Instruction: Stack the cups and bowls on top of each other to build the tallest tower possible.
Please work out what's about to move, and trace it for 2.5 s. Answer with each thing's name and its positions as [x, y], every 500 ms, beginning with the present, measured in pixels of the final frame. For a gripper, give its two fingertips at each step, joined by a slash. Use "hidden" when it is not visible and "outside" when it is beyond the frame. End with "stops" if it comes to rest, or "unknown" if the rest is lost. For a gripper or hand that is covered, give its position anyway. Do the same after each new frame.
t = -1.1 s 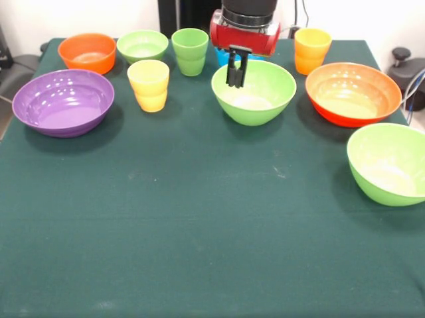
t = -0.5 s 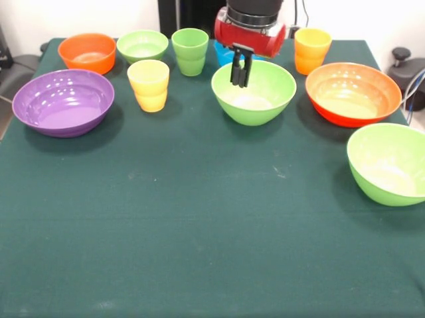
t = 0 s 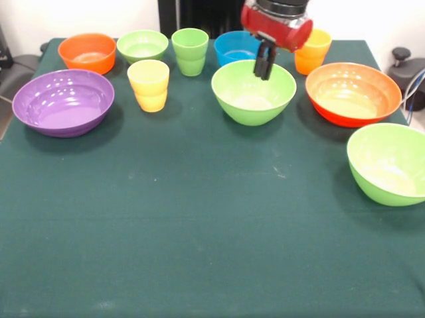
robot gripper: [258, 76]/[265, 79] [265, 73]/[270, 77] [233, 79]/[237, 84] [224, 95]/[227, 101] [235, 103]/[238, 110] [256, 97]/[258, 103]

